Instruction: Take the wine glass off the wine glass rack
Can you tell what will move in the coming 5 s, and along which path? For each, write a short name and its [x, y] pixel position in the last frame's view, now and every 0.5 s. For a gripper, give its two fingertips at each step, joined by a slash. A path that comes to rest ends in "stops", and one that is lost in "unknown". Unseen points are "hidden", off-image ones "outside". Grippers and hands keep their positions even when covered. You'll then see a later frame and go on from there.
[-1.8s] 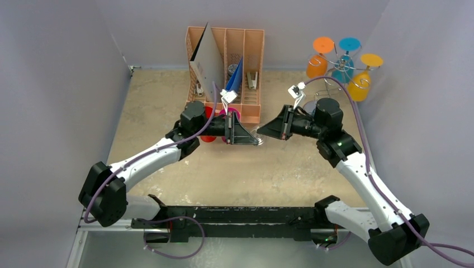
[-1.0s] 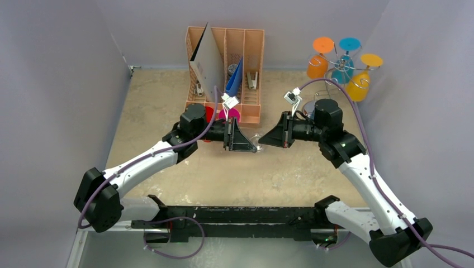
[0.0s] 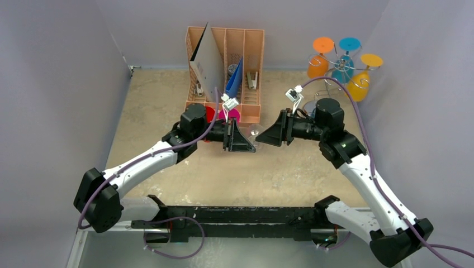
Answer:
clear wine glass: [254, 136] [248, 142] [242, 148] [240, 152] [244, 156] [245, 160] [246, 161] [246, 162] [246, 163] [245, 163] [253, 159]
robot's left gripper: [255, 149]/[256, 149] [243, 160]/[243, 161] [233, 170]/[233, 172] [235, 170]/[234, 171] [235, 175]/[235, 177] [236, 176]/[235, 178] [235, 176]/[235, 178] [235, 177]/[234, 178] [235, 176]/[235, 177] [236, 166]/[232, 179] [232, 157]/[229, 182]
robot's right gripper: [256, 138]/[260, 135] [265, 129]/[277, 127] [255, 132]/[267, 132] [252, 132]/[261, 133] [247, 134]/[252, 136] [247, 144]/[251, 145] [246, 148]/[248, 149] stops

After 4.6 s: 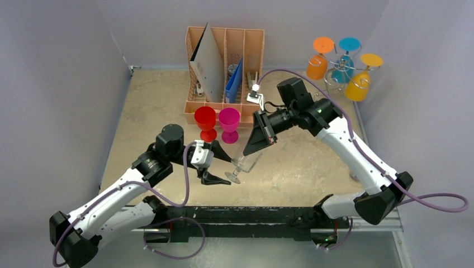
clear wine glass: [245, 163] [255, 158] [260, 149] [252, 139] [248, 131] [250, 129] stops
robot's left gripper: [236, 164]/[231, 182] [229, 152]/[228, 177] [188, 123]/[209, 137] [165, 127]/[189, 128] [159, 133]/[183, 133] stops
robot's right gripper: [244, 153]/[244, 153] [250, 151]/[250, 151] [259, 145]/[260, 145] [244, 140]/[245, 140] [240, 131]/[240, 131] [244, 131]/[244, 131] [248, 129]/[248, 129] [246, 130]/[246, 130] [244, 129]/[247, 128] [245, 125]/[249, 123] [272, 122]/[290, 118]

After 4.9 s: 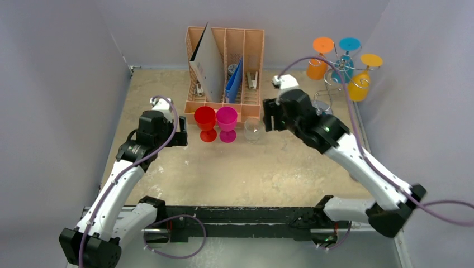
yellow wine glass: [362, 79] [362, 79] [362, 79] [362, 79] [362, 79] [362, 80] [361, 86] [359, 91] [357, 95] stops
blue wine glass: [345, 61] [345, 61] [345, 61] [345, 61] [345, 62] [346, 62] hidden [351, 71] stops
robot's right gripper: [264, 118]/[281, 114] [309, 132]/[328, 138] [330, 102]/[344, 114] [329, 89]/[347, 100] [325, 78]/[343, 85] [313, 77]/[332, 81] [308, 74]/[329, 78] [305, 72]/[324, 77] [300, 70]/[319, 76] [326, 75]/[350, 82] [360, 81]/[378, 94]

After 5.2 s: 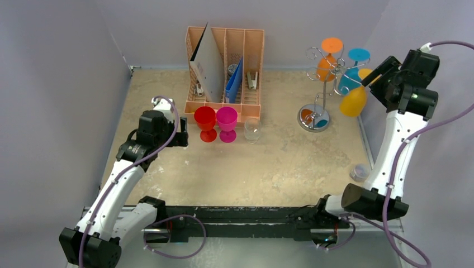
yellow wine glass: [358, 95] [358, 95] [358, 95] [360, 94] [366, 92] [369, 91] [367, 90] [366, 97] [367, 96] [370, 92] [374, 91]
robot's right gripper: [365, 81]/[379, 95] [381, 77]/[387, 88] [376, 75]/[380, 82] [377, 75]/[378, 79] [374, 76]/[374, 76] [373, 75]/[373, 75] [373, 76]/[373, 76] [368, 86]/[368, 86] [364, 85]/[364, 85] [369, 78]/[369, 78] [376, 77]/[376, 77]

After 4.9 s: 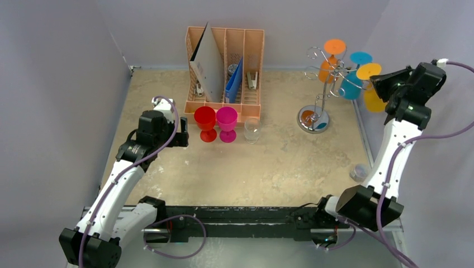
yellow wine glass: [373, 90] [376, 97] [378, 105] [365, 112] [344, 122] [315, 126] [294, 129] [275, 138] [261, 139] [257, 133] [258, 141]
robot's left gripper: [164, 133]/[188, 135] [164, 133]/[188, 135] [165, 133]/[188, 135] [166, 133]/[189, 135] [171, 130]/[194, 132] [194, 123]/[210, 128] [224, 128]/[233, 136] [248, 132]/[255, 141] [255, 138]/[256, 141] [256, 140]/[256, 140] [256, 143]/[256, 144]
robot's right gripper: [373, 77]/[373, 77] [376, 82]/[376, 82] [373, 95]/[373, 95] [361, 102]/[361, 102] [341, 116]/[341, 116] [316, 123]/[316, 123] [299, 127]/[299, 127] [281, 139]/[281, 139] [270, 139]/[270, 139] [267, 138]/[268, 138] [262, 139]/[262, 139]

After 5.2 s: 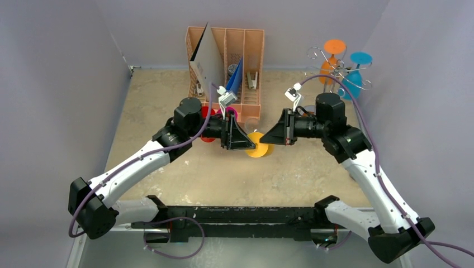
yellow wine glass: [258, 144] [255, 143] [252, 138] [247, 133] [239, 132] [234, 141] [237, 148] [240, 151] stops
robot's left gripper: [255, 143]/[256, 145] [252, 147]/[253, 151] [253, 147]/[254, 148] [252, 148]/[252, 149] [240, 154]/[240, 155] [230, 172]/[229, 173] [228, 177]/[227, 178] [228, 180]/[227, 181] [228, 180]/[227, 181] [228, 180]/[227, 181] [228, 176]/[227, 180]
robot's right gripper: [261, 139]/[261, 139] [258, 136]/[258, 136] [255, 136]/[255, 136] [253, 135]/[256, 135] [252, 120]/[260, 117] [246, 121]/[255, 120] [238, 124]/[242, 125] [239, 129]/[241, 130] [239, 133]/[241, 134] stops

